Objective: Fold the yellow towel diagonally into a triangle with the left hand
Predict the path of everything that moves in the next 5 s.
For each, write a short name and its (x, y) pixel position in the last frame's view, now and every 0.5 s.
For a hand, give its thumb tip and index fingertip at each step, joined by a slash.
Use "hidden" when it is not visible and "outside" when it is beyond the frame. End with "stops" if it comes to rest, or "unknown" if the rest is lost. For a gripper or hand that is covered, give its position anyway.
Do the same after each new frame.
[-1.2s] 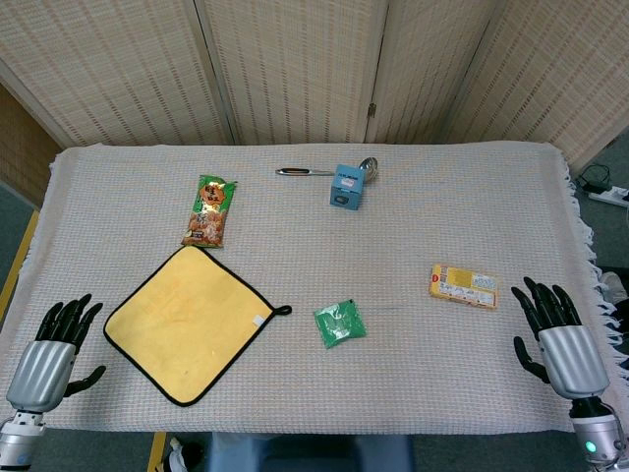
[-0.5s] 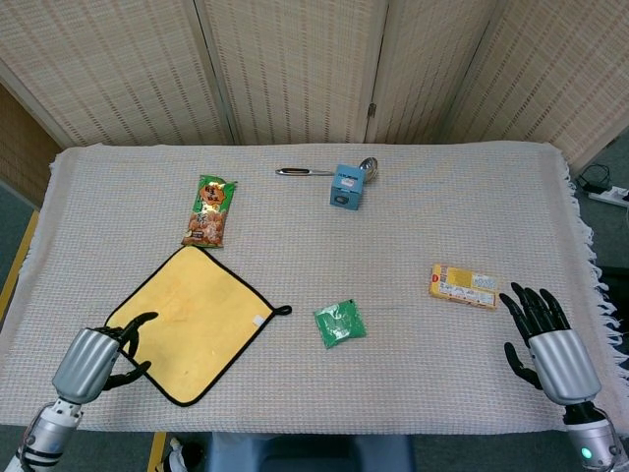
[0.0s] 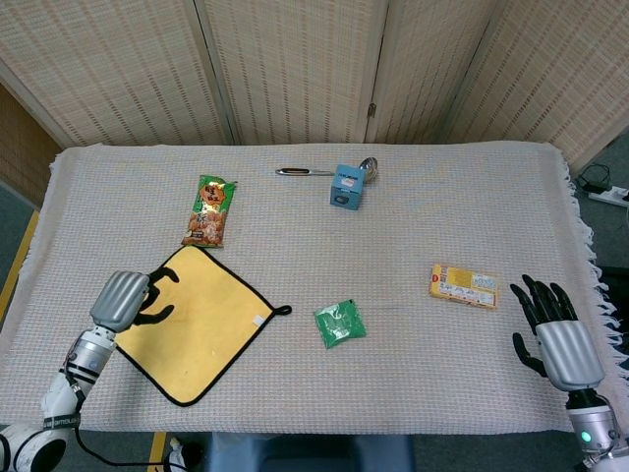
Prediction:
left robot hand: (172, 307)/(178, 281) (187, 287)/(191, 264) (196, 274)/(200, 255) (189, 261)/(194, 247) (187, 257)/(192, 246) (191, 260)/(194, 244) (193, 261)/(196, 237) (192, 257)/(194, 235) (194, 255)/(194, 240) stops
right robot hand: (516, 334)/(511, 285) (521, 330)/(518, 281) (530, 328)/(529, 279) (537, 327)/(538, 279) (539, 326)/(541, 278) stops

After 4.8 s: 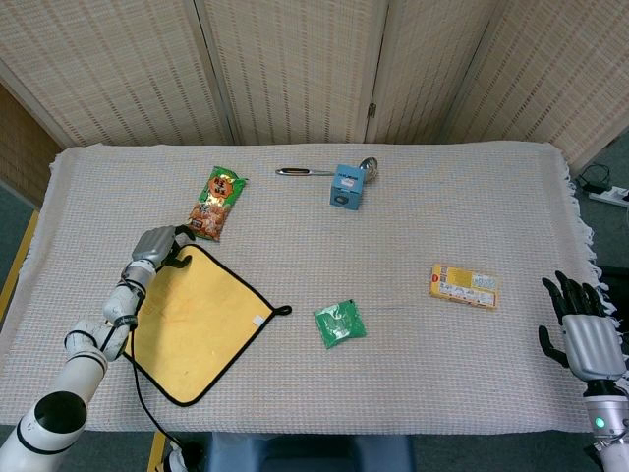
yellow towel with black back: (188, 324) (188, 325) (188, 327) (188, 333) (188, 337) (187, 341) (187, 345) stops
left robot hand: (191, 257)/(195, 240) (188, 256)/(190, 247) (189, 268)/(191, 260) (198, 312)/(200, 302) (187, 331)/(190, 321) (181, 352)/(183, 342) (179, 376)/(182, 365) (174, 389)/(178, 378) (176, 397)/(180, 384) (180, 399)/(189, 369) (173, 392)/(182, 353)
right robot hand: (542, 327)/(544, 279) (542, 327)/(544, 278) (537, 329)/(538, 280) (530, 335)/(529, 286) (526, 339)/(523, 290) (523, 344)/(519, 294) (518, 350)/(512, 300) (510, 355)/(503, 305) stops

